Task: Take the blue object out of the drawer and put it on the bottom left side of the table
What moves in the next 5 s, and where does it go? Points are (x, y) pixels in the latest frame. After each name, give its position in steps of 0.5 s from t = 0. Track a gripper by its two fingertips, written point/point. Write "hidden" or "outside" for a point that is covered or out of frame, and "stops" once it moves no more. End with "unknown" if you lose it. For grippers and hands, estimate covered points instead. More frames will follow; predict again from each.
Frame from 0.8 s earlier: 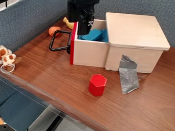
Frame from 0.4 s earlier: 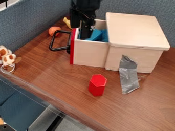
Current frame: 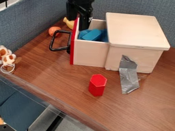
blue block: (92, 36) (92, 36) (92, 36) (92, 36) (89, 36) (87, 35) (84, 30) (73, 33) (56, 52) (51, 63) (52, 68)
wooden drawer with red front: (94, 43) (94, 43) (94, 43) (93, 43) (91, 43) (90, 43) stops
black robot gripper: (72, 20)/(83, 30) (75, 18)/(87, 28) (79, 24)/(91, 34) (82, 30)/(94, 41) (81, 34)/(93, 45) (81, 35)/(91, 44) (81, 29)/(89, 38) (72, 31)/(79, 40) (56, 51)/(60, 60) (51, 62)/(53, 71) (53, 66)/(54, 76)

